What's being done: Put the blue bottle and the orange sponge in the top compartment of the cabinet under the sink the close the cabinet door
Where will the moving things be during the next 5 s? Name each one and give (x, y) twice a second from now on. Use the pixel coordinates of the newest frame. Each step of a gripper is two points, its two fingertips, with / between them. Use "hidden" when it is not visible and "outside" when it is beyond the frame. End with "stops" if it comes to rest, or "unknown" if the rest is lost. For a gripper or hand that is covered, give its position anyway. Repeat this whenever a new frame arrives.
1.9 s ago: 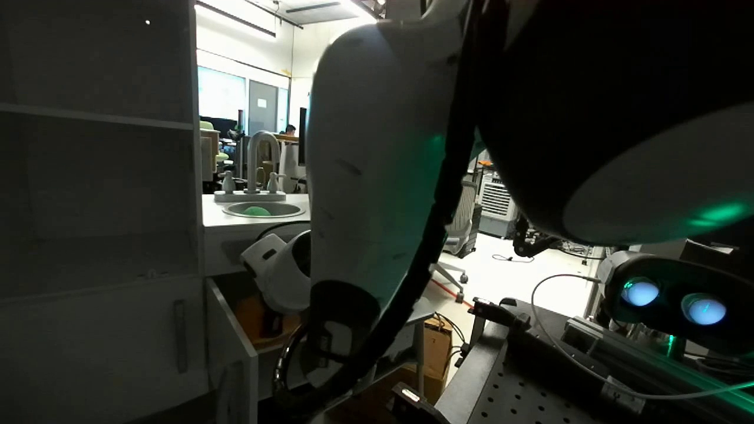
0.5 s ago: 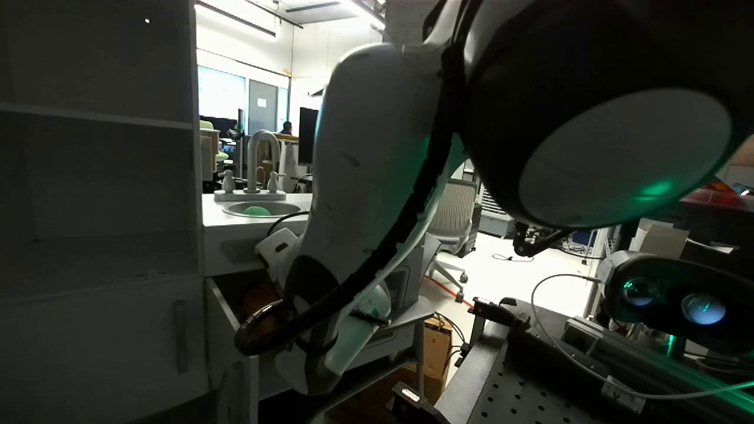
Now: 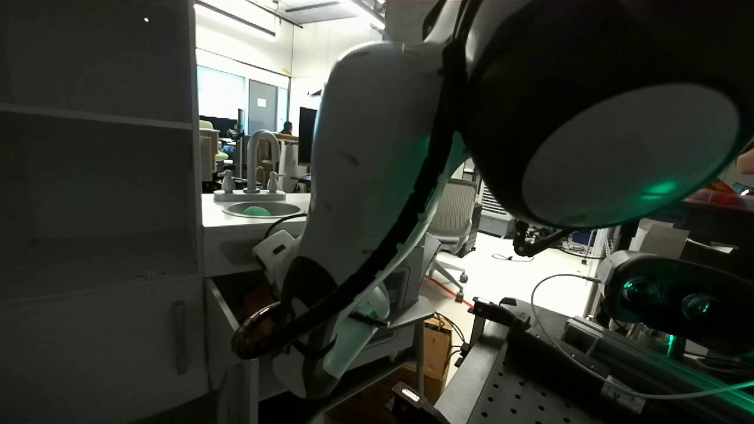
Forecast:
white cabinet door: (230, 364) (239, 371) (245, 376) (245, 376) (242, 373) (239, 372) (237, 371) (235, 370) stops
black robot gripper: (263, 323)/(276, 319) (270, 324)/(283, 320) (271, 329)/(284, 325) (268, 332)/(283, 328) (259, 344)/(280, 338) (257, 343)/(282, 338) (255, 343)/(283, 337) (253, 343)/(284, 337) (247, 341)/(279, 335) (246, 348)/(276, 340) (249, 351)/(276, 338)

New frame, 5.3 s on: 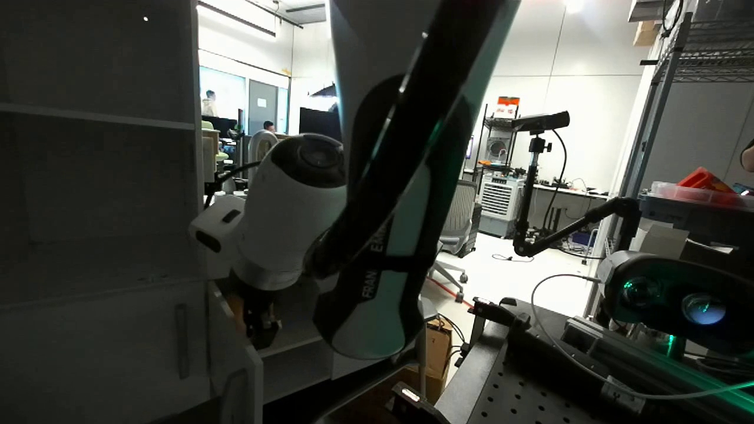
white cabinet door: (232, 367) (232, 367) (232, 367) (232, 367) (250, 346) (268, 323) (272, 318) stops
black robot gripper: (254, 349)/(277, 331) (280, 306)/(309, 298) (222, 325)/(258, 317) (182, 418)/(206, 417) (214, 391)/(232, 389) (251, 356)/(263, 352) (280, 338)/(291, 335) (308, 325)/(317, 322) (347, 280)/(358, 277) (392, 220)/(407, 216) (437, 160)/(455, 155)

